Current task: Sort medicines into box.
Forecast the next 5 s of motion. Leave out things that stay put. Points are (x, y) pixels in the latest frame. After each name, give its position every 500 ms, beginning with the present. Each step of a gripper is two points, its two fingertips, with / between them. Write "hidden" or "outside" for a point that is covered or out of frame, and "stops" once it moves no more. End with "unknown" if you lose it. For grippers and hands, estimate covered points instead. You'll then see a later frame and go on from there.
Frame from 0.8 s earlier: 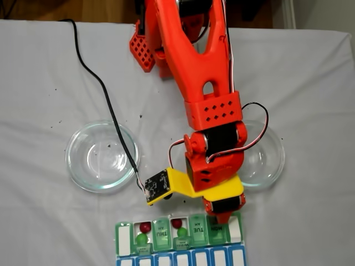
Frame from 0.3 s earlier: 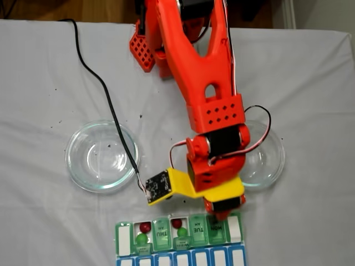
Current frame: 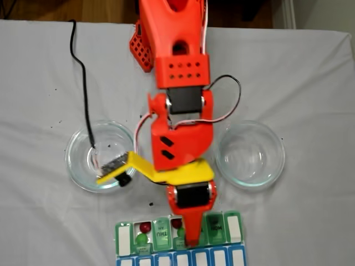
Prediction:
green WED pill box lid: (182, 243) hidden (180, 233) stops
green FRI pill box lid: (144, 249) (144, 249) (144, 249) (144, 249) (144, 249) (144, 248) (143, 242) (143, 238) stops
gripper: (200, 239)/(200, 239) (182, 257)/(182, 257) (184, 231)/(184, 231) (183, 222)/(183, 222) (181, 209)/(181, 209) (165, 245)/(165, 245) (140, 260)/(140, 260) (139, 228)/(139, 228) (153, 226)/(153, 226) (148, 219)/(148, 219) (141, 199)/(141, 199)

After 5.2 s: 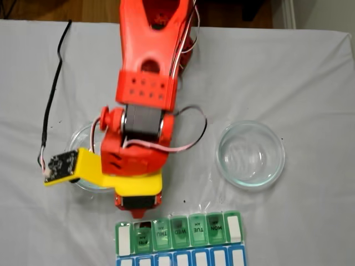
gripper: (140, 210)/(140, 210) (137, 249)/(137, 249) (150, 223)/(150, 223) (147, 222)/(147, 222) (146, 218)/(146, 218) (154, 207)/(154, 207) (168, 148)/(168, 148) (168, 113)/(168, 114) (164, 106)/(168, 105) stops

